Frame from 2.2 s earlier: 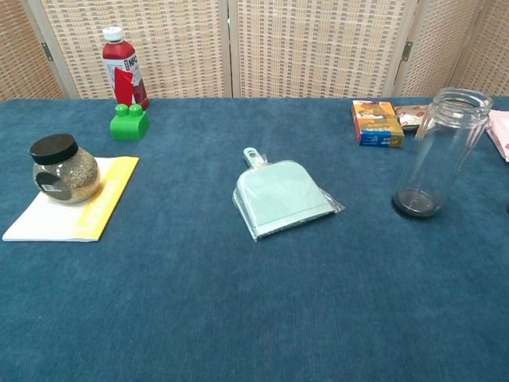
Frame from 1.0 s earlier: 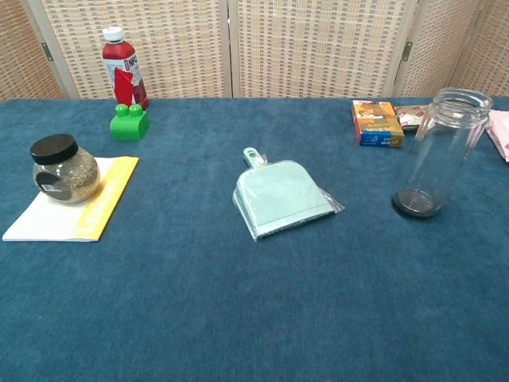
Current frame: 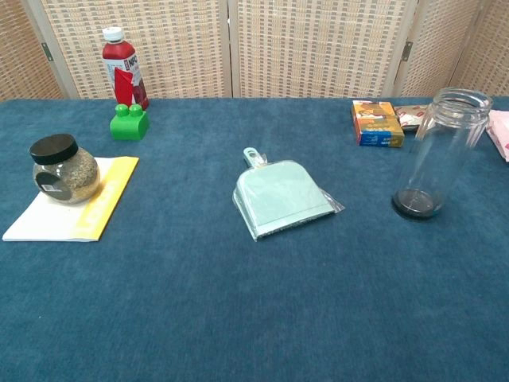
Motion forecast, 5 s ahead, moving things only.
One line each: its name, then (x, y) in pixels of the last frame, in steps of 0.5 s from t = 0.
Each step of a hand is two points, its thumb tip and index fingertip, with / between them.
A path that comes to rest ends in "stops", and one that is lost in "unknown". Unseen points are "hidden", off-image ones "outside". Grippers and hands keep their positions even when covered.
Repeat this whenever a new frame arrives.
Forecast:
metal tea strainer: hidden (484, 60) (462, 74) (459, 83) (464, 91) (463, 99) (462, 106) stops
right robot hand: outside (485, 50)/(497, 35) (462, 62)/(472, 48) (458, 70)/(469, 57) (464, 79)/(473, 67) (454, 88)/(463, 76) (464, 91)/(445, 75) (478, 76)/(445, 50) (500, 93)/(480, 66) (507, 110)/(477, 83) (498, 121)/(453, 94)

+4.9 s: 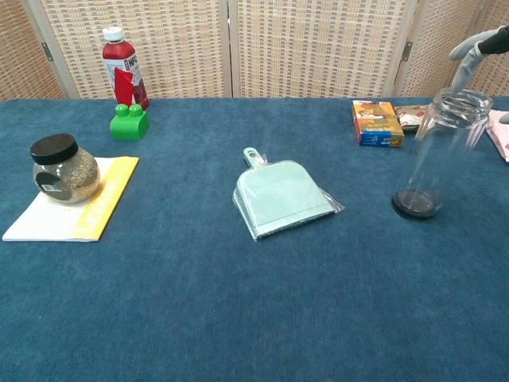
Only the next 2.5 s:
right robot hand: (500, 120)/(454, 92) (490, 126)/(446, 99) (501, 116)/(455, 87) (507, 86)/(482, 55) outside outside

